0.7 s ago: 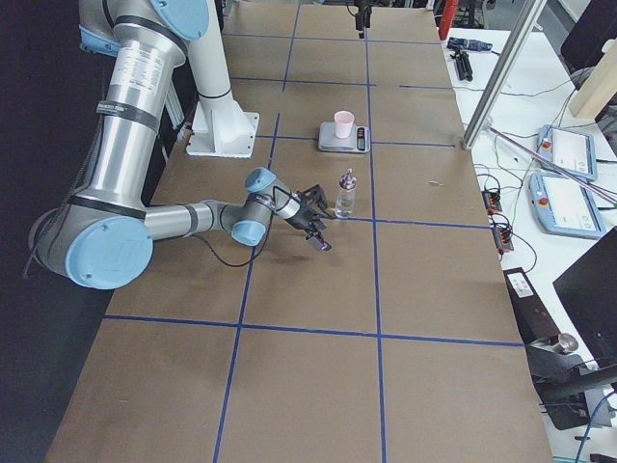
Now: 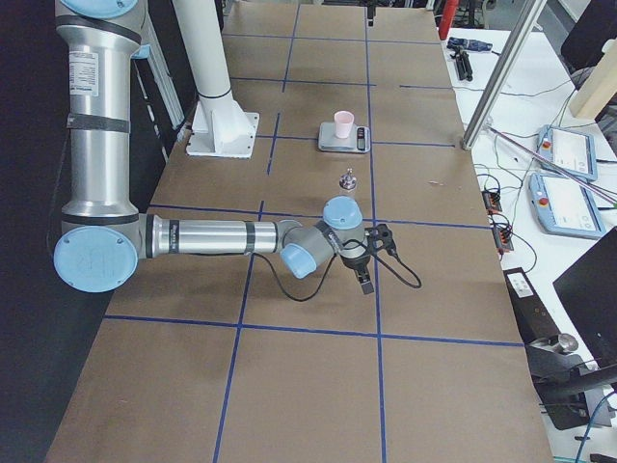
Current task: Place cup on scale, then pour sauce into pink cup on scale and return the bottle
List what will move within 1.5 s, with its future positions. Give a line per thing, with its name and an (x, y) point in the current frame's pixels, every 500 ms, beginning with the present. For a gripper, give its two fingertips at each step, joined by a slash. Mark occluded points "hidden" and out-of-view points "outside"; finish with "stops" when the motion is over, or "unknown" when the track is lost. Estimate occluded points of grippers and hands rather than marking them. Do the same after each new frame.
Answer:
robot's left gripper: (371, 17)/(368, 27) (370, 2)/(367, 11) outside/(365, 4) outside/(359, 3)
robot's right gripper: (358, 265)/(368, 290) (372, 277)/(383, 306) (359, 293)/(370, 324) (352, 294)/(361, 326)

